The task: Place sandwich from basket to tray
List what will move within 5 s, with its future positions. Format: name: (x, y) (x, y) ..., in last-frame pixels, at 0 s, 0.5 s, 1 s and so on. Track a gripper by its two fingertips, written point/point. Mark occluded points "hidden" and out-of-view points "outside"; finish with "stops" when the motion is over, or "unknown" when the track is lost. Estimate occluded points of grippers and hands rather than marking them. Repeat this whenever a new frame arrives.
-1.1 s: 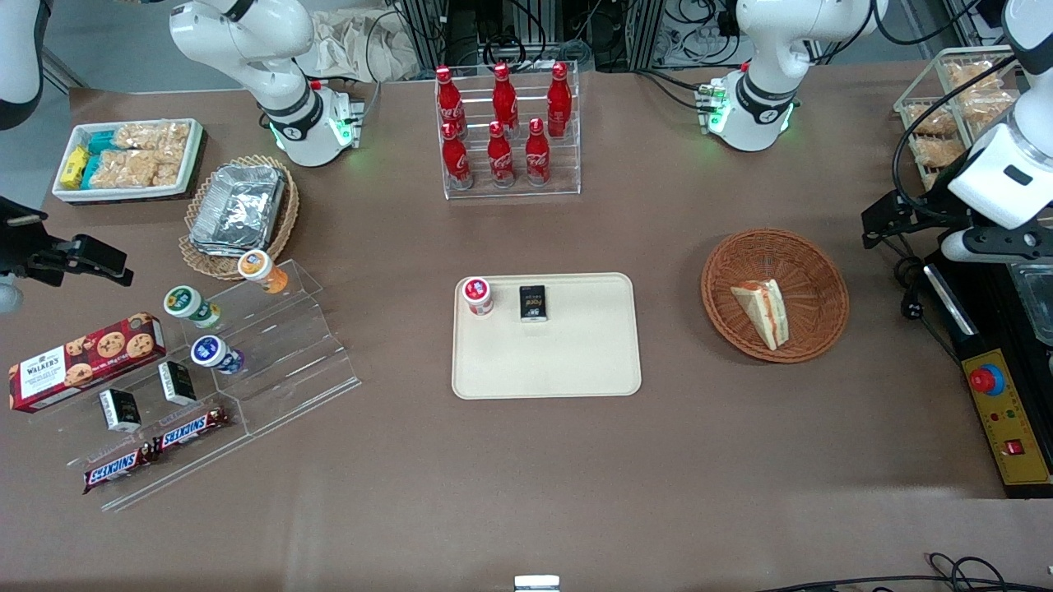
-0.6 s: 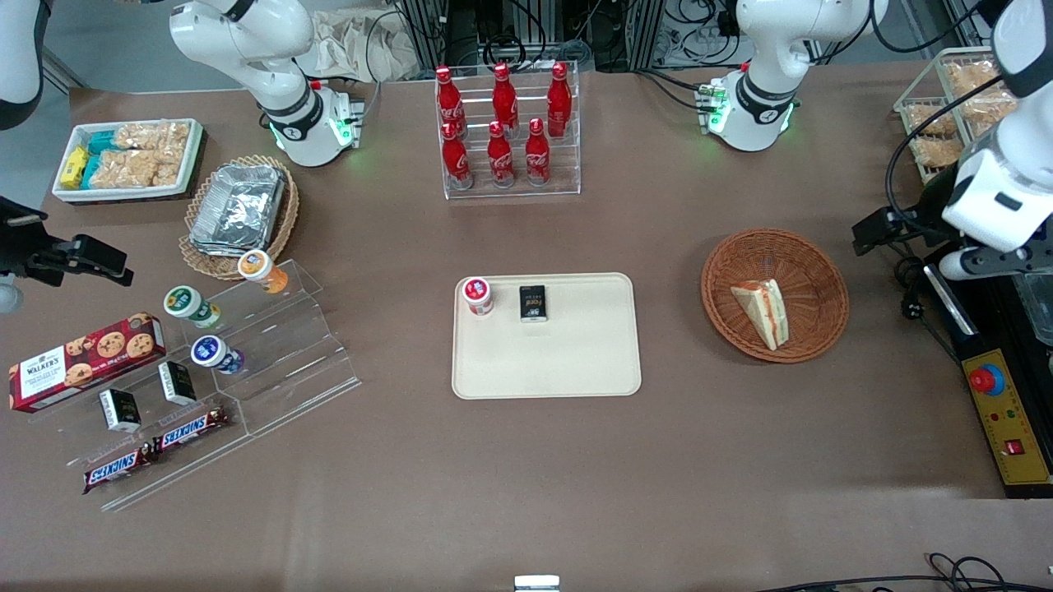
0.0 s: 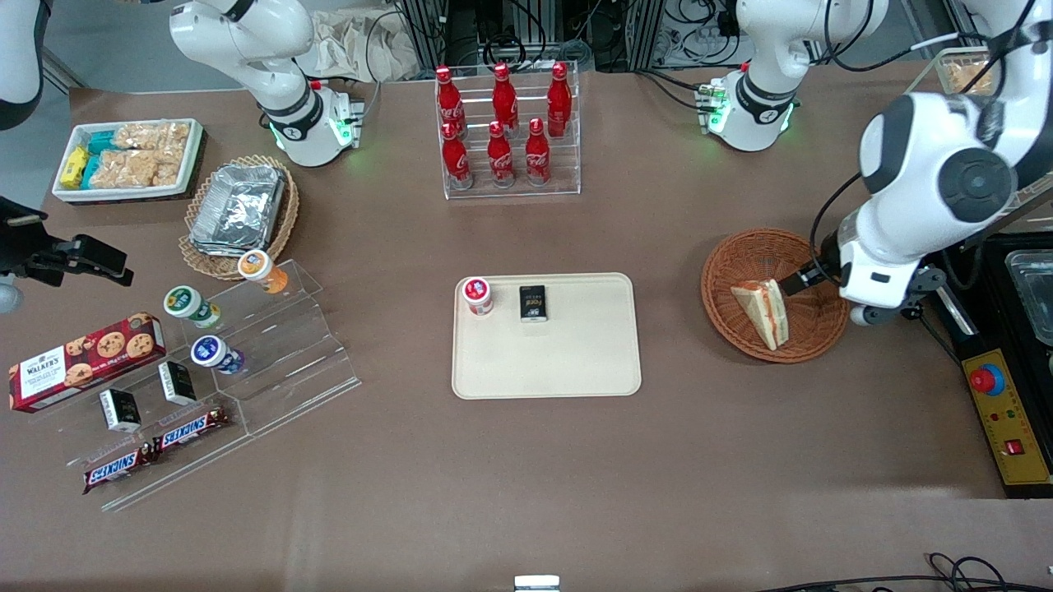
wrapped triangular sandwich: (762, 312) (762, 312) (762, 312) (762, 312) (763, 312) (782, 308) (767, 309) (717, 323) (625, 354) (609, 357) (609, 357)
gripper: (790, 288)/(835, 261) (767, 294)/(804, 266) (749, 299)/(785, 275) (743, 296)/(774, 275) (753, 294)/(764, 286) (771, 288)/(776, 285) (777, 282)/(784, 279) (696, 288)/(704, 286) (625, 321)/(632, 320) (604, 326)/(612, 325) (591, 335)/(624, 329)

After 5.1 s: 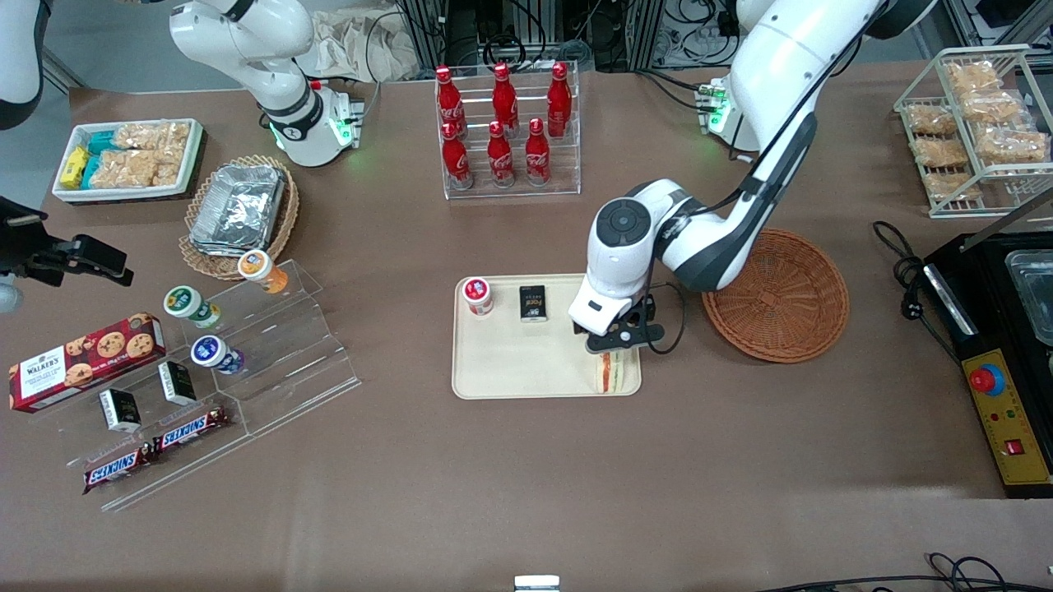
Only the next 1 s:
gripper: (590, 337)/(629, 330) (651, 340)/(702, 322) (804, 281)/(867, 269)

